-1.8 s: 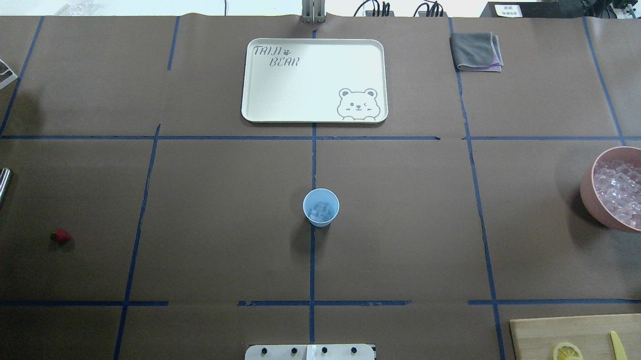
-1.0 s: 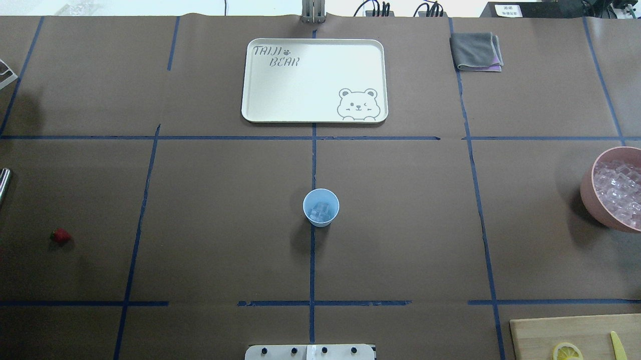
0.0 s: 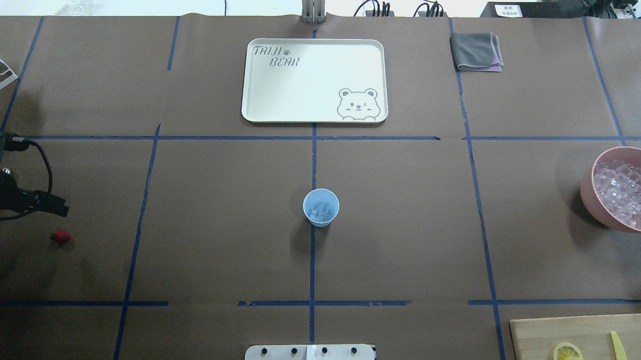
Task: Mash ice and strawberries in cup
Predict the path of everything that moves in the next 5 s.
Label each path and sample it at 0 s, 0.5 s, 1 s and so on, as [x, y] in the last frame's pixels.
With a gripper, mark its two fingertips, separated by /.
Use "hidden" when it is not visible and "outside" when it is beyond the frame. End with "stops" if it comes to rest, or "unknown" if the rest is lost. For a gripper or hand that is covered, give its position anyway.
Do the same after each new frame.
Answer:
red strawberry: [61, 236] [61, 236] [61, 236] hidden hidden hidden hidden hidden hidden [238, 183] hidden
robot's left gripper: [27, 207]/[66, 211] [32, 214]/[68, 218] [42, 230]/[78, 233] [46, 234]/[80, 237] [46, 235]/[78, 239] [57, 237]/[71, 238] [71, 225]/[84, 227] [108, 196]/[122, 197] [171, 171]/[187, 172] [245, 186]/[262, 184] [297, 196]/[313, 194]

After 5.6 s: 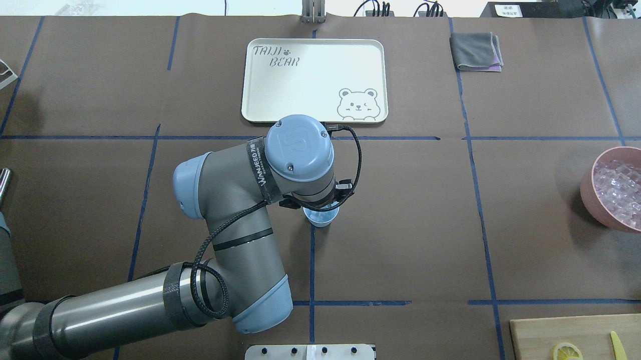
steel muddler with black tip: [0, 196] [0, 196] [0, 196] [0, 196] [0, 196] [0, 196] [0, 196] [0, 196] [0, 196] [1, 195] [9, 183]
robot's left gripper: [314, 204]/[329, 202] [305, 205]/[334, 202] [260, 200]/[303, 198] [128, 157]/[171, 163] outside/[24, 152] outside outside outside/[14, 183] outside/[19, 186] [3, 184]/[13, 184] [17, 159]/[27, 161]

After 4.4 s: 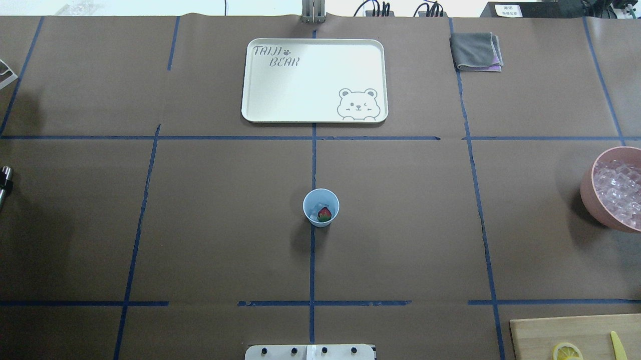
steel muddler with black tip: [0, 195] [8, 187] [24, 152] [56, 113] [104, 96] [177, 116] [249, 137] [306, 158] [320, 170] [324, 171] [327, 185]
robot's left gripper: [2, 185]/[12, 185] [16, 164]/[26, 165] [41, 117]/[50, 121] [63, 84]/[71, 90] [111, 48]/[118, 57] [207, 74]/[212, 85] [293, 105]/[298, 119] [322, 141]/[328, 155] [330, 148]/[336, 161] [337, 153]/[343, 165] [337, 164]/[343, 176]

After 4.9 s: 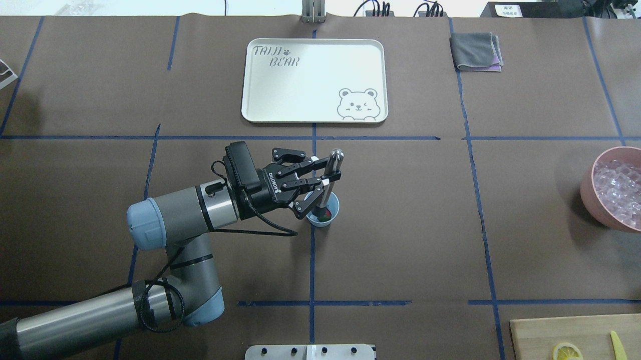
steel muddler with black tip: [327, 183] [326, 191] [328, 187] [331, 173] [322, 161] [270, 149] [186, 161] [83, 162] [7, 163] [1, 173] hidden
robot's left gripper: [337, 160]/[343, 172] [336, 172]/[342, 184] [342, 165]/[348, 177] [345, 145]/[352, 157] [331, 124]/[340, 134] [285, 117]/[296, 127] [194, 134]/[206, 143] [96, 133]/[109, 141] [19, 135]/[35, 138] [2, 160]/[16, 162] outside/[4, 177]

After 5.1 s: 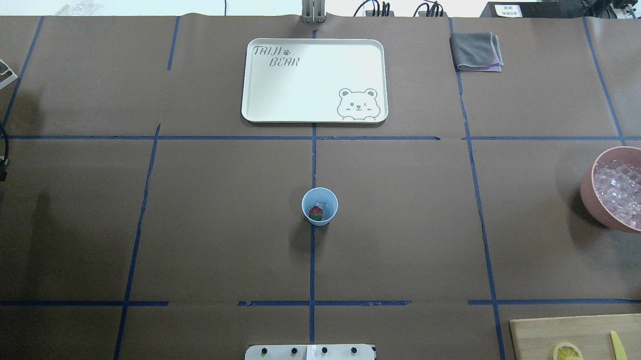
robot's left gripper: outside/[3, 178] outside outside outside/[8, 184] outside/[18, 186] outside/[22, 191] outside outside outside outside outside

